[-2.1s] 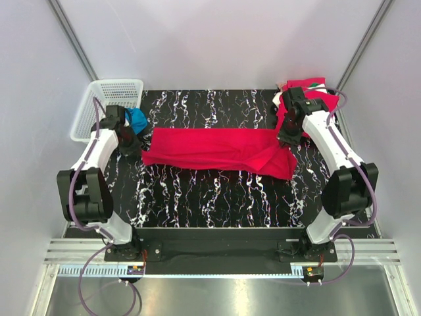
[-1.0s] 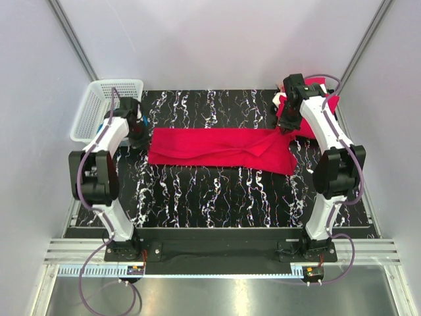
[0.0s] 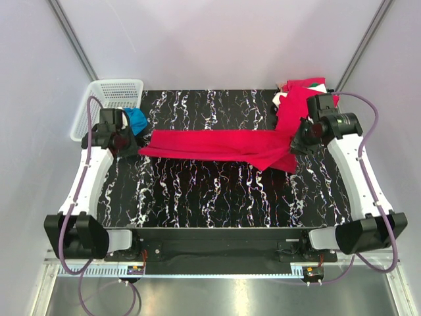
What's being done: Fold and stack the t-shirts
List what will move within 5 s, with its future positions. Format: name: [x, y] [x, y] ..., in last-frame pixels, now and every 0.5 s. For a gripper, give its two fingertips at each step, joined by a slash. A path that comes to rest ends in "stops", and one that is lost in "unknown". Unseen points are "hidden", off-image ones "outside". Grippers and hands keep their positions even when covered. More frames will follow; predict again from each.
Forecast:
red t-shirt: [224, 147] [222, 158] stops
robot's left gripper: [136, 151]/[136, 151] [135, 159]/[135, 159] [138, 164]/[138, 164] [140, 157]/[140, 157] [141, 155]/[141, 155] [142, 155]/[142, 155] [142, 156]/[142, 156] [141, 161]/[141, 161] [143, 157]/[143, 157] [146, 156]/[146, 156] [146, 155]/[146, 155]
robot's right gripper: [292, 151]/[292, 151] [292, 162]/[292, 162] [285, 160]/[285, 160] [282, 138]/[282, 138] [281, 141]/[281, 141] [282, 142]/[282, 142] stops

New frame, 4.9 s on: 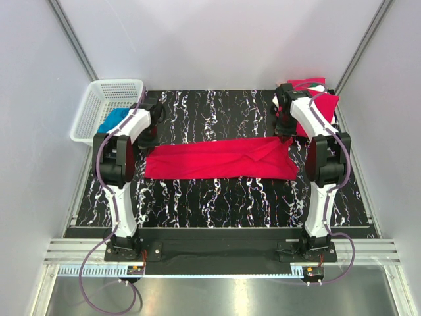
robot's left gripper: [146, 155]/[146, 155] [143, 156]/[148, 156] [142, 146]/[149, 145] [157, 170]/[157, 170] [159, 170]/[159, 170] [158, 171]/[158, 171] [153, 172]/[153, 172] [152, 176]/[152, 176] [147, 186]/[147, 186] [148, 185]/[148, 185] [152, 178]/[152, 178]
robot's right gripper: [284, 142]/[284, 142] [281, 142]/[285, 142] [290, 139]/[290, 139] [282, 166]/[282, 166] [282, 168]/[282, 168] [282, 173]/[282, 173] [285, 172]/[285, 172] [288, 173]/[288, 173] [288, 172]/[288, 172] [276, 152]/[276, 152] [275, 154]/[275, 154]

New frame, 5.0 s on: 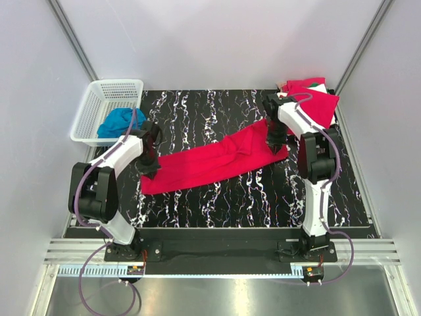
robot's left gripper: [152, 178]/[152, 178] [153, 177]/[154, 177] [155, 178]/[156, 178] [154, 181]/[154, 181] [157, 186]/[157, 186] [177, 197]/[177, 197] [189, 205]/[189, 205] [199, 207]/[199, 207] [197, 158]/[202, 159] [207, 125]/[213, 125] [217, 134]/[221, 133]
robot's right gripper: [275, 154]/[275, 154] [274, 137]/[274, 137] [268, 147]/[269, 147] [267, 154]/[267, 154] [258, 139]/[258, 139] [251, 138]/[251, 138] [247, 134]/[247, 134] [247, 128]/[248, 129] [250, 103]/[253, 104] [233, 175]/[238, 176] [211, 189]/[216, 190]

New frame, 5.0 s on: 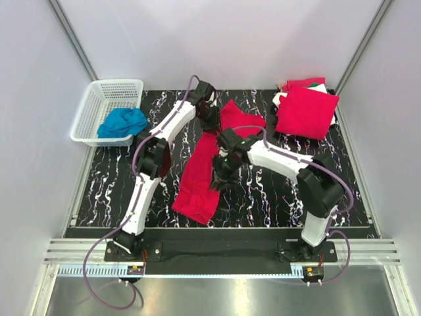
robot's left gripper: [217, 134]/[221, 133] [216, 139]/[219, 138] [214, 139]/[214, 139] [212, 139]/[212, 139] [207, 137]/[207, 137] [204, 135]/[204, 135] [196, 135]/[201, 134] [198, 170]/[203, 170] [198, 178]/[202, 179] [202, 182]/[206, 182] [203, 188]/[203, 188]
robot's right gripper: [211, 189]/[216, 190] [209, 200]/[214, 201] [208, 206]/[208, 206] [216, 209]/[216, 209] [227, 211]/[227, 211] [236, 206]/[236, 206] [231, 179]/[234, 179] [233, 134]/[236, 135] [232, 125]/[235, 126] [230, 123]/[233, 123] [231, 133]/[234, 134]

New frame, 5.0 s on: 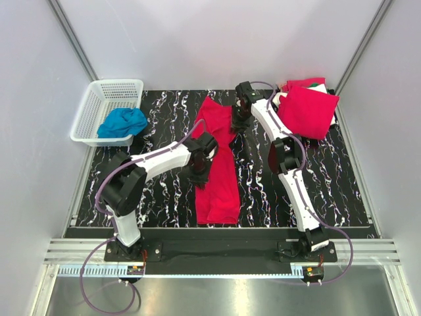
robot's left gripper: [202, 188]/[204, 188] [201, 195]/[201, 195] [203, 198]/[203, 198] [205, 199]/[205, 199] [204, 199]/[205, 199] [193, 189]/[198, 190] [191, 159]/[197, 157] [189, 168]/[195, 167] [189, 172]/[194, 171] [187, 175]/[192, 175] [186, 177]/[191, 176]
robot's right gripper: [231, 133]/[234, 134] [232, 132]/[232, 132] [234, 126]/[234, 126] [235, 123]/[235, 123] [233, 121]/[238, 122] [246, 127]/[251, 128] [237, 130]/[244, 131] [226, 125]/[233, 127] [223, 126]/[229, 128] [219, 129]/[226, 131] [215, 128]/[221, 130]

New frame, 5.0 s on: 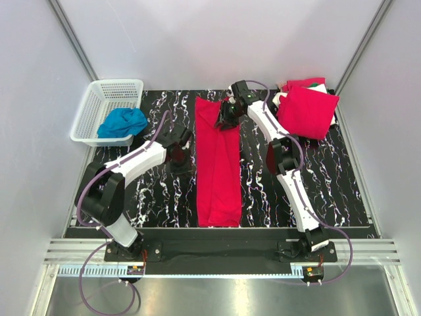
robot's left gripper: [186, 177]/[191, 176] [184, 179]/[189, 179] [185, 179]/[189, 179] [185, 180]/[189, 180] [183, 183]/[188, 183] [184, 183]/[188, 183] [186, 176]/[191, 175] [181, 171]/[187, 170] [181, 171]/[187, 170] [183, 164]/[189, 163] [183, 170]/[190, 168]
robot's right gripper: [215, 128]/[221, 130] [216, 127]/[218, 127] [215, 133]/[215, 133] [207, 140]/[207, 140] [206, 138]/[209, 138] [205, 138]/[208, 138] [216, 119]/[223, 120] [232, 170]/[241, 171] [233, 174]/[242, 176] [237, 176]/[245, 178] [237, 179]/[246, 180]

